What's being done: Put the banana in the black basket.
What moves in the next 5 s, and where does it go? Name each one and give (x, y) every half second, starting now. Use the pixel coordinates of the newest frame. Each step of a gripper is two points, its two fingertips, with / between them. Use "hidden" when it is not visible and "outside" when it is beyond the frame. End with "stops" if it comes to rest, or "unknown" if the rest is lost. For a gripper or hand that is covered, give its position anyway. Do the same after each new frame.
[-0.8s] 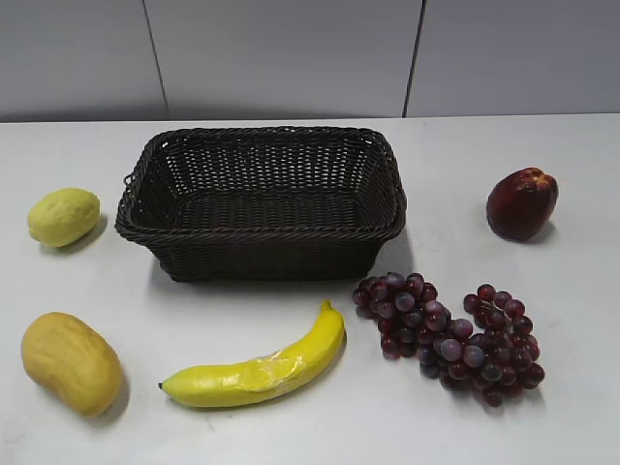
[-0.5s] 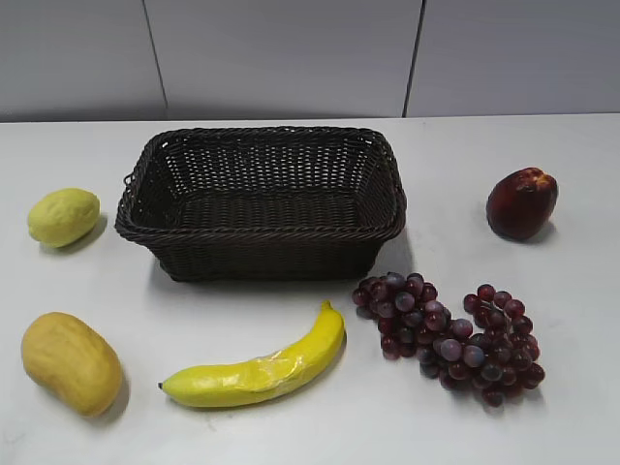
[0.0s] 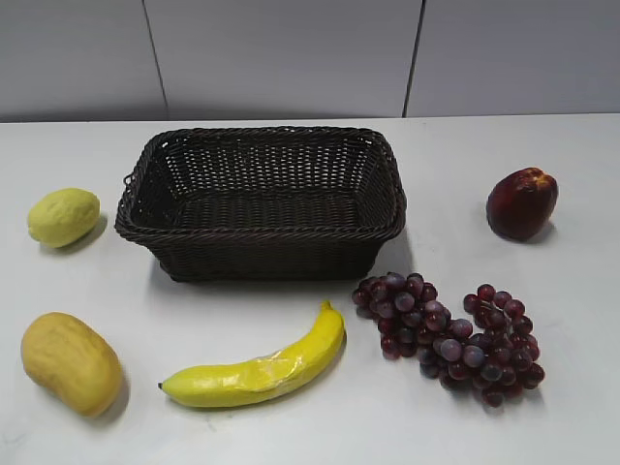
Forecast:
yellow banana: (263, 371) (263, 371) (263, 371) (263, 371) (263, 371) (264, 371) (268, 373) (272, 375) (265, 373) (272, 312) (283, 176)
robot's left gripper: outside outside outside/(26, 227) (151, 259)/(179, 317) (248, 331)/(263, 404) (272, 362)/(281, 440) (291, 359)/(300, 433) (297, 372)/(305, 442) (294, 387)/(299, 434) (284, 348)/(292, 398) (319, 144)/(332, 188)

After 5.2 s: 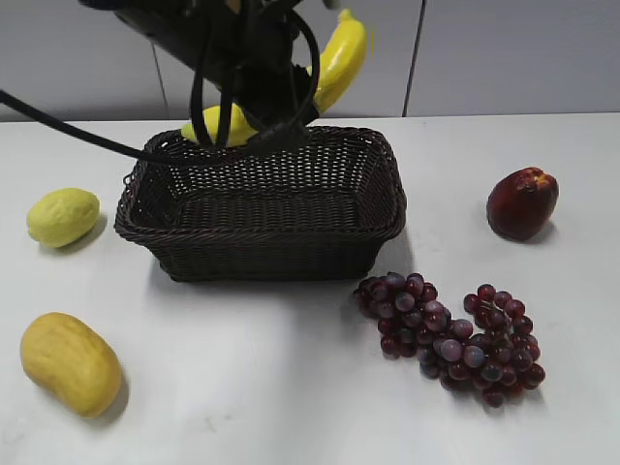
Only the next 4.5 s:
yellow banana: (283, 100) (269, 180) (275, 216) stops
robot's left gripper: (304, 104)/(319, 143) (287, 173)/(302, 208) (285, 151)/(314, 199) (188, 104)/(229, 151) (34, 157)/(83, 184) outside outside outside stops

